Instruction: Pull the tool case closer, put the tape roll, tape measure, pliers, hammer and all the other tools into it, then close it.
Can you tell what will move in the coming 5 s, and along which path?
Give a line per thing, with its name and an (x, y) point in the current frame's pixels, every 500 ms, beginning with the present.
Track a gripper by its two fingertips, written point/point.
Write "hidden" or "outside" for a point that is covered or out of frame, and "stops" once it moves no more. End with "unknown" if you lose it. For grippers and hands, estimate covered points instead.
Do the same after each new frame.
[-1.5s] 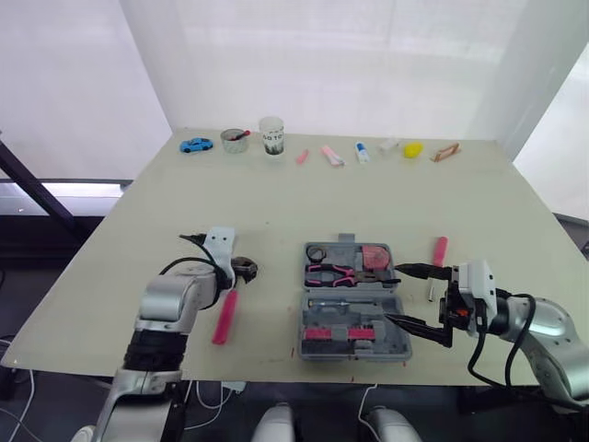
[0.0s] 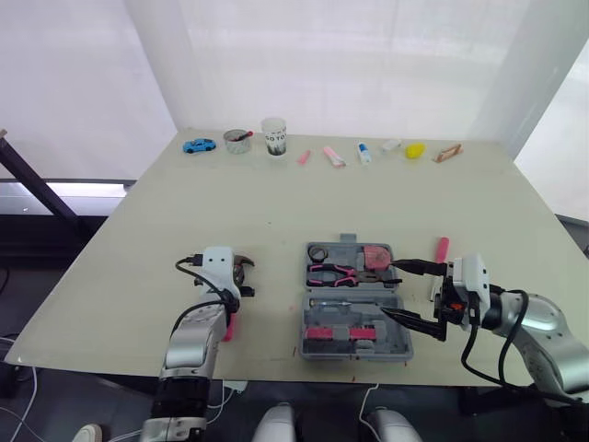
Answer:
pink-handled claw hammer: (234, 293) (234, 293) (228, 292) (250, 267) (327, 262) (357, 291) (359, 313) (360, 312) (358, 317) stops
left gripper: (231, 273)/(240, 274) (231, 272)/(240, 273) (234, 267)/(242, 269) (269, 244)/(274, 249) (351, 249)/(353, 256) (387, 284)/(388, 292) (391, 314)/(392, 321) (388, 316)/(388, 322) (388, 315)/(387, 324) (394, 291)/(393, 301) (388, 286)/(387, 296)
right gripper: (389, 263)/(379, 308) (387, 263)/(378, 309) (387, 266)/(378, 314) (392, 270)/(382, 319) (422, 274)/(411, 320) (461, 291)/(453, 337) (468, 290)/(459, 335) (465, 292)/(455, 337) (462, 295)/(452, 339) stops

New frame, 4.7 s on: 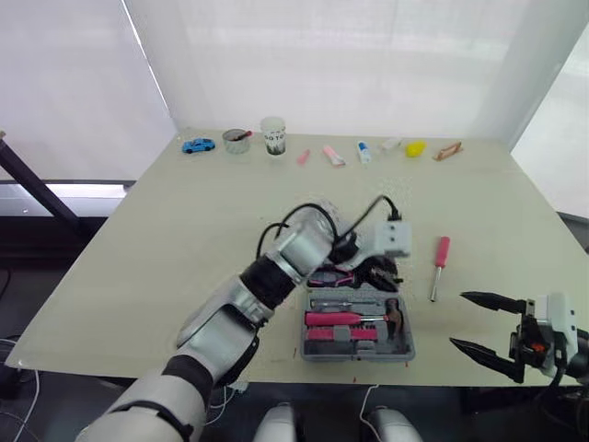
left gripper: (397, 279)/(396, 290) (382, 291)/(382, 300) (368, 304)/(367, 310) (358, 299)/(357, 304) (324, 266)/(332, 281) (241, 268)/(267, 291) (186, 296)/(219, 313) (189, 280)/(221, 298) (230, 261)/(251, 291) (280, 242)/(288, 285) (312, 230)/(311, 279)
right gripper: (459, 294)/(449, 338) (457, 293)/(447, 337) (455, 292)/(445, 337) (456, 289)/(444, 332) (468, 278)/(449, 312) (506, 281)/(474, 301) (543, 304)/(504, 318) (544, 302)/(503, 313) (511, 287)/(477, 293) (470, 269)/(446, 270) (444, 259)/(426, 257)

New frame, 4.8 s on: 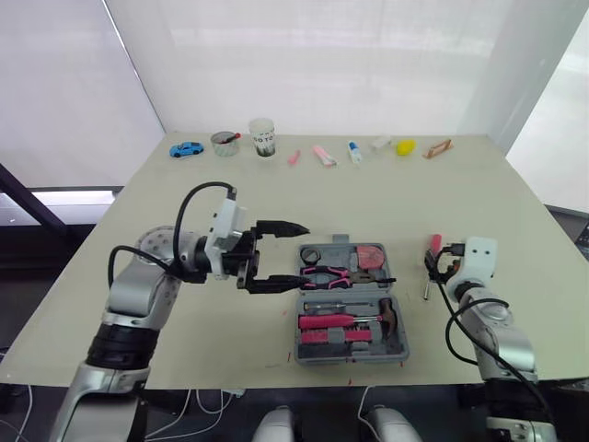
pink-handled screwdriver: (433, 264) (433, 264) (433, 257) (455, 260) (445, 278) (392, 315) (356, 334) (348, 343) (344, 347) stops
left gripper: (310, 231)/(310, 281) (314, 227)/(312, 276) (307, 222)/(312, 267) (309, 228)/(309, 274) (306, 236)/(304, 284) (284, 254)/(279, 303) (267, 277)/(258, 329) (262, 289)/(250, 343) (264, 292)/(252, 347) (265, 292)/(253, 346) (271, 288)/(260, 342)
right gripper: (445, 258)/(427, 256) (441, 260)/(424, 258) (437, 252)/(429, 253) (458, 258)/(450, 260) (445, 275)/(438, 283) (396, 310)/(392, 322) (363, 330)/(360, 340) (350, 338)/(349, 348) (345, 341)/(344, 351) (333, 348)/(333, 354) (329, 332)/(329, 337)

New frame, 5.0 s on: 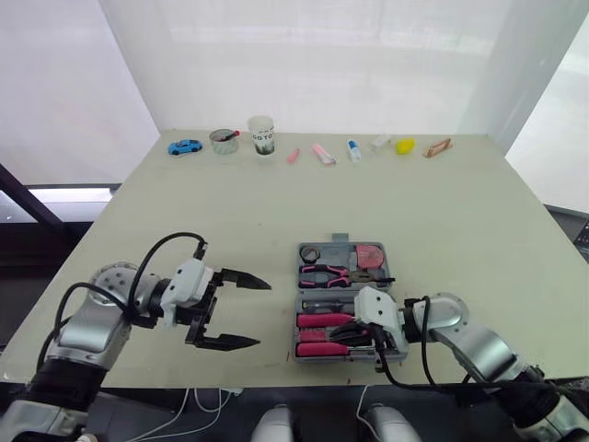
left gripper: (271, 288)/(260, 342) (277, 285)/(265, 338) (277, 285)/(266, 339) (258, 263)/(261, 305) (238, 241)/(257, 271) (176, 300)/(204, 322) (159, 307)/(190, 326) (205, 292)/(226, 317) (250, 278)/(261, 308) (277, 290)/(277, 294) (287, 297)/(287, 301)
right gripper: (329, 332)/(329, 337) (337, 339)/(337, 343) (338, 341)/(338, 345) (387, 307)/(387, 310) (437, 273)/(435, 275) (532, 326)/(498, 339) (561, 349)/(521, 359) (506, 315)/(475, 332) (450, 282)/(429, 305) (410, 291)/(410, 295) (390, 291)/(390, 295)

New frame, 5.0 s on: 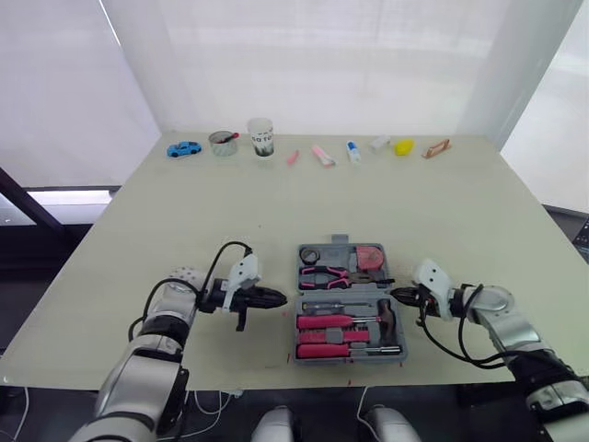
pink-handled claw hammer: (350, 320) (350, 320) (350, 320) (349, 324) (349, 330) (348, 335) stops
pink-handled screwdriver: (346, 350) (346, 350) (345, 350) (344, 355) (343, 361) (342, 367) stops
grey tool case: (347, 303) (347, 303) (347, 303) (346, 307) (346, 312) (345, 318) stops
left gripper: (287, 297)/(287, 301) (293, 296)/(293, 300) (301, 293)/(300, 296) (302, 296)/(300, 299) (302, 300)/(300, 304) (301, 305)/(299, 308) (294, 307)/(293, 310) (286, 309)/(286, 312) (261, 307)/(267, 318) (223, 304)/(241, 327) (232, 295)/(250, 329)
right gripper: (390, 291)/(390, 295) (386, 291)/(386, 295) (385, 291)/(386, 295) (385, 295)/(386, 299) (385, 300)/(386, 304) (386, 305)/(387, 308) (399, 305)/(399, 308) (412, 306)/(412, 308) (444, 312)/(434, 320) (487, 322)/(462, 340) (499, 316)/(468, 338)

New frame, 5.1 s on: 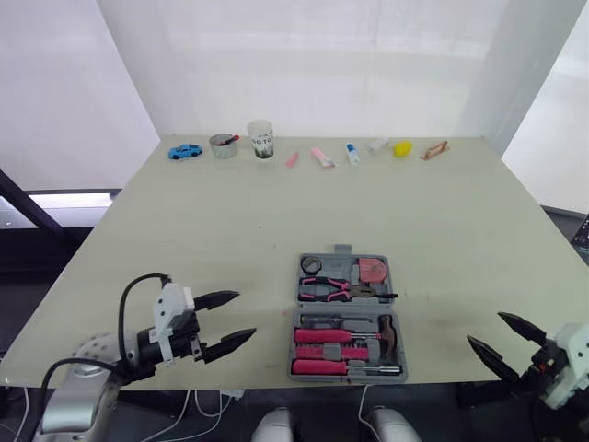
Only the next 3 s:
grey tool case: (345, 320) (345, 320) (345, 320) (342, 319) (341, 325) (344, 335) (346, 344)
left gripper: (240, 293)/(257, 329) (304, 315)/(306, 343) (350, 356)/(349, 362) (353, 357)/(352, 362) (325, 359)/(324, 364) (276, 365)/(275, 370) (213, 302)/(230, 319)
right gripper: (498, 312)/(467, 335) (458, 281)/(434, 301) (407, 262)/(390, 272) (378, 265)/(368, 271) (368, 270)/(368, 280) (373, 281)/(385, 299) (454, 294)/(438, 320)

